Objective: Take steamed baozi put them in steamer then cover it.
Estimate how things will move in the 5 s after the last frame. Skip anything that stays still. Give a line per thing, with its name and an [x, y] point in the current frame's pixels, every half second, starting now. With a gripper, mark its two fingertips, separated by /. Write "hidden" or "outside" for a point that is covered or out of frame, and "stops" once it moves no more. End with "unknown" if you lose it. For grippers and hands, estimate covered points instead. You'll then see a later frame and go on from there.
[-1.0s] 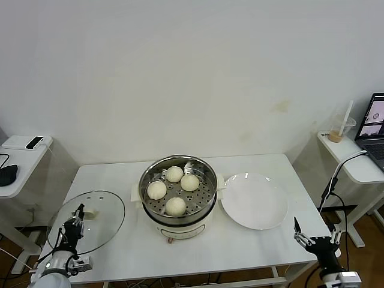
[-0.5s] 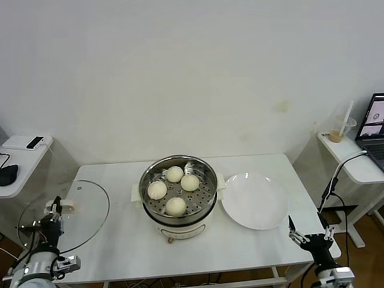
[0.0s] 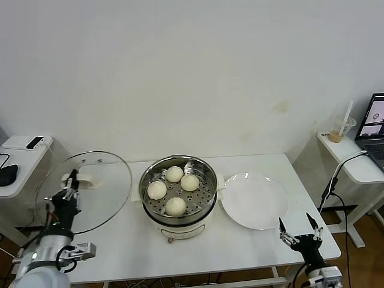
glass lid with white handle: [84, 193] [123, 184] [148, 181] [164, 179] [174, 182] [177, 185] stops
robot's left gripper: [73, 172]/[74, 173] [114, 163]/[115, 164] [142, 161]/[143, 162] [161, 159]/[161, 160] [173, 162]/[173, 164] [176, 165]/[176, 167] [177, 166]/[177, 167] [176, 163]/[177, 170] [170, 164]/[176, 181] [137, 178]/[158, 193] [78, 207]/[111, 208]
robot's right gripper: [310, 215]/[284, 218] [296, 217]/[271, 221] [277, 216]/[254, 222] [268, 219]/[245, 225] [266, 220]/[243, 226] [264, 221]/[242, 227] [263, 222]/[240, 228] [260, 222]/[238, 230] [264, 224]/[242, 231] [268, 226]/[246, 234] [271, 223]/[248, 231]

